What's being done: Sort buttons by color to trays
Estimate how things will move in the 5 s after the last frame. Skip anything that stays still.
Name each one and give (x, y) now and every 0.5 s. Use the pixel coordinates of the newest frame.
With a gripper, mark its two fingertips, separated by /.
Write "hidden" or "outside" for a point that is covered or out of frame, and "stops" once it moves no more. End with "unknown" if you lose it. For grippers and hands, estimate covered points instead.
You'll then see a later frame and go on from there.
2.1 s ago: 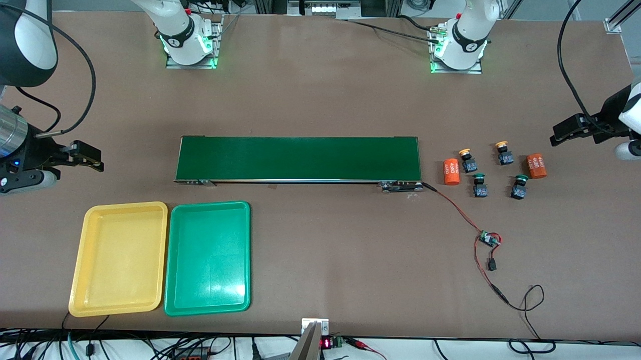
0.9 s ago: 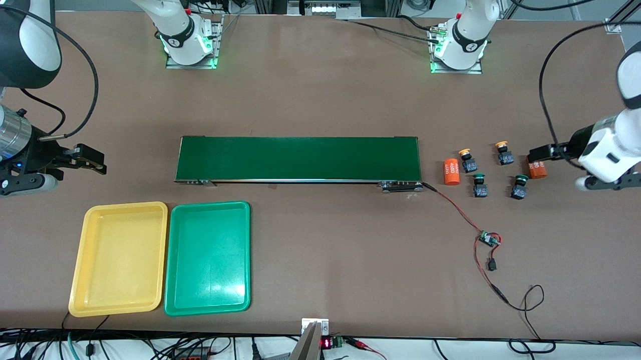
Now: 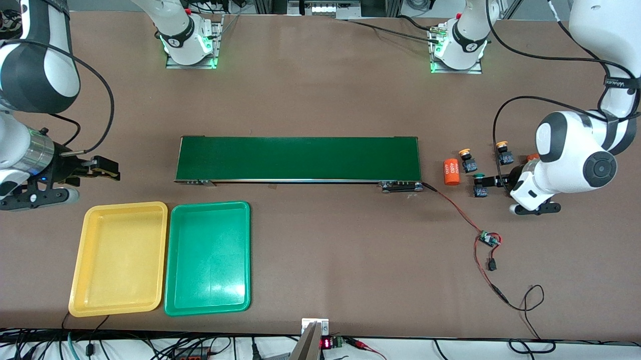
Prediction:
green push button: (480, 186) (480, 186) (480, 186) (477, 183) (474, 179) (458, 173) (424, 164) (397, 157) (392, 158) (386, 158) (380, 158)
robot's left gripper: (484, 183)/(511, 181) (474, 192)/(499, 190) (469, 188)/(491, 186) (472, 190)/(485, 189) (483, 193)/(494, 193) (443, 167)/(454, 169) (410, 162)/(421, 164) (391, 161)/(405, 163) (423, 177)/(449, 176) (499, 185)/(524, 179) (516, 183)/(543, 181)
robot's right gripper: (80, 182)/(117, 177) (83, 178)/(119, 173) (82, 177)/(118, 172) (80, 177)/(116, 172) (79, 176)/(115, 172) (79, 176)/(115, 172) (79, 176)/(114, 172) (79, 176)/(114, 172) (78, 176)/(113, 172) (76, 173)/(111, 170) (81, 168)/(114, 166)

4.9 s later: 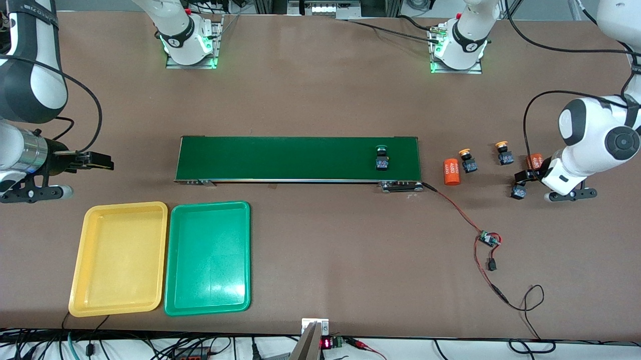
green push button: (382, 158) (375, 158) (370, 158) (364, 158) (358, 158) (352, 158) (346, 158) (341, 158) (335, 158) (330, 158) (324, 158)
green push button: (519, 187) (519, 187) (518, 187) (508, 185) (492, 181) (437, 164) (399, 156) (386, 154) (381, 154) (375, 154) (370, 154)
robot's left gripper: (518, 181)/(545, 178) (509, 186)/(535, 188) (505, 185)/(529, 189) (514, 189)/(527, 192) (500, 187)/(513, 191) (429, 164)/(441, 167) (390, 155)/(402, 156) (383, 156)/(407, 160) (455, 169)/(481, 164) (462, 165)/(484, 158) (464, 165)/(488, 159)
robot's right gripper: (77, 169)/(111, 167) (98, 155)/(129, 153) (130, 146)/(159, 146) (169, 144)/(199, 146) (198, 147)/(227, 150) (203, 147)/(232, 150) (203, 147)/(232, 150) (203, 147)/(232, 150) (204, 147)/(232, 151) (227, 146)/(255, 148) (253, 151)/(280, 151)

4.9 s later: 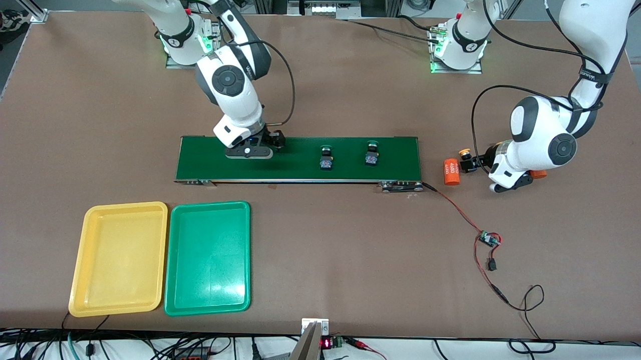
green push button: (325, 158) (319, 158) (314, 158) (308, 158) (303, 158) (298, 157) (287, 160) (245, 183) (206, 210) (199, 227) (195, 234)
green push button: (372, 154) (365, 154) (360, 154) (354, 154) (348, 154) (342, 154) (336, 154) (330, 154) (324, 154) (318, 154) (312, 154)
yellow push button: (468, 161) (468, 161) (468, 161) (471, 161) (482, 164) (454, 161) (414, 158) (402, 159) (396, 160) (390, 160) (384, 160)
robot's left gripper: (462, 164)/(485, 158) (466, 167)/(489, 161) (464, 169)/(486, 162) (466, 166)/(480, 162) (479, 173)/(490, 171) (453, 167)/(465, 169) (405, 160)/(416, 163) (396, 164)/(412, 168) (435, 174)/(461, 175) (449, 170)/(475, 170) (442, 173)/(466, 173)
robot's right gripper: (249, 150)/(276, 150) (261, 149)/(288, 150) (271, 151)/(298, 153) (274, 155)/(302, 157) (278, 157)/(305, 160) (284, 157)/(307, 160) (284, 161)/(296, 162) (241, 185)/(255, 185) (195, 216)/(208, 217) (185, 236)/(198, 236) (185, 236)/(206, 236)

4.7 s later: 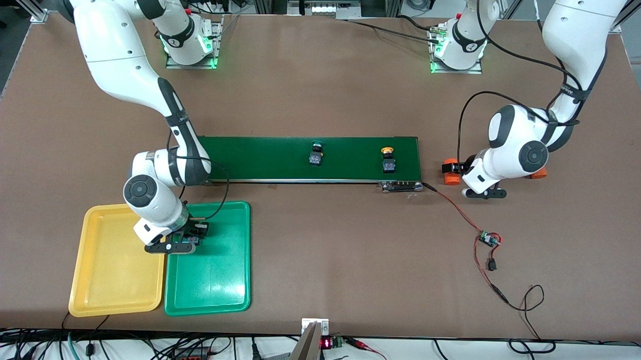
green push button: (316, 154) (309, 154) (303, 154) (298, 154) (293, 154) (287, 154) (271, 167) (217, 208) (226, 223) (219, 224) (219, 224)
yellow push button: (388, 160) (382, 160) (376, 160) (370, 160) (365, 160) (360, 160) (354, 160) (348, 160) (342, 160) (335, 160) (330, 160)
orange cylinder: (452, 172) (454, 172) (457, 172) (440, 165) (423, 159) (410, 154) (400, 150) (397, 156) (389, 163) (383, 162) (376, 157)
robot's left gripper: (445, 171)/(469, 171) (442, 173)/(464, 174) (450, 175)/(462, 175) (442, 166)/(457, 169) (412, 150)/(423, 161) (405, 149)/(410, 162) (396, 146)/(398, 159) (402, 150)/(409, 174) (473, 170)/(492, 193) (508, 166)/(535, 177) (500, 163)/(525, 160)
robot's right gripper: (188, 236)/(201, 236) (185, 232)/(208, 232) (212, 185)/(236, 187) (255, 152)/(279, 158) (276, 148)/(298, 154) (280, 155)/(294, 158) (265, 170)/(276, 172) (213, 206)/(226, 207) (222, 224)/(233, 224) (212, 226)/(227, 227) (200, 214)/(229, 216)

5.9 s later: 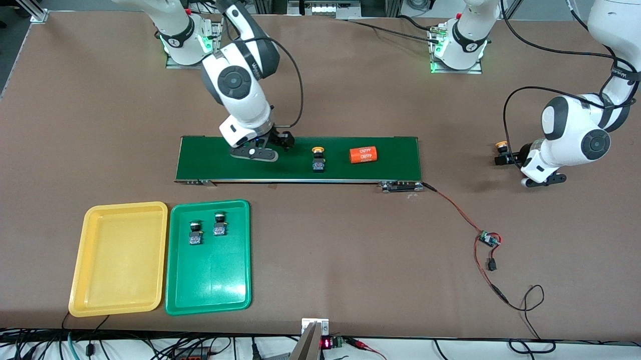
yellow push button: (319, 160) (313, 160) (307, 160) (301, 160) (296, 159) (256, 179) (171, 208) (123, 229) (117, 240) (118, 245) (118, 246)
yellow push button: (504, 153) (504, 153) (505, 153) (485, 156) (432, 151) (398, 152) (396, 157) (393, 160) (388, 160) (382, 160) (376, 160)
orange cylinder: (364, 154) (357, 154) (351, 153) (346, 153) (340, 155) (335, 158) (328, 158) (322, 158) (316, 158) (310, 158) (303, 158)
robot's left gripper: (497, 161)/(521, 157) (495, 160)/(515, 156) (504, 159)/(515, 158) (482, 162)/(494, 165) (429, 159)/(441, 163) (396, 153)/(407, 155) (392, 161)/(404, 162) (387, 165)/(411, 168) (456, 177)/(483, 171) (529, 172)/(553, 164) (535, 164)/(560, 158)
robot's right gripper: (257, 146)/(284, 150) (264, 147)/(291, 149) (282, 148)/(309, 151) (288, 153)/(312, 155) (289, 162)/(301, 163) (250, 183)/(263, 185) (161, 211)/(174, 212) (116, 226)/(128, 226) (117, 241)/(129, 241) (111, 244)/(132, 243) (108, 243)/(137, 240)

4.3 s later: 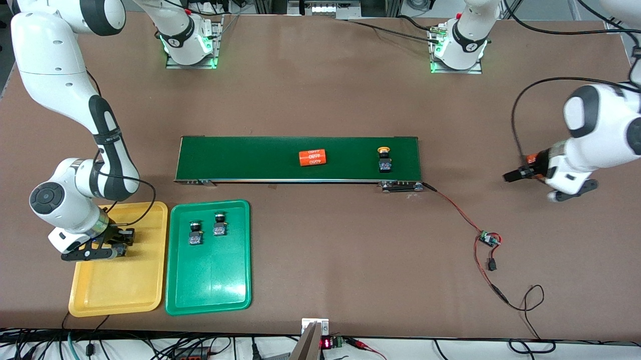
yellow push button: (385, 160) (379, 160) (372, 160) (366, 160) (360, 160) (354, 160) (348, 160) (342, 160) (336, 160) (330, 160) (324, 160)
orange cylinder: (312, 158) (306, 158) (299, 158) (293, 158) (287, 158) (281, 158) (275, 158) (269, 158) (264, 158) (258, 158) (252, 158)
orange cylinder: (537, 166) (537, 166) (537, 166) (534, 169) (531, 172) (510, 173) (448, 166) (407, 155) (398, 155) (392, 157) (386, 156)
robot's left gripper: (504, 178)/(528, 169) (542, 164)/(566, 157) (529, 165)/(553, 159) (527, 164)/(551, 160) (530, 164)/(543, 162) (504, 170)/(521, 172) (440, 157)/(454, 165) (404, 145)/(412, 157) (398, 148)/(401, 161) (398, 146)/(404, 170) (428, 172)/(447, 196)
robot's right gripper: (116, 243)/(130, 243) (108, 245)/(136, 244) (114, 230)/(144, 229) (151, 194)/(181, 195) (178, 186)/(208, 187) (179, 184)/(209, 184) (208, 174)/(238, 177) (246, 158)/(276, 161) (243, 159)/(272, 163) (243, 159)/(272, 163) (265, 144)/(294, 149)

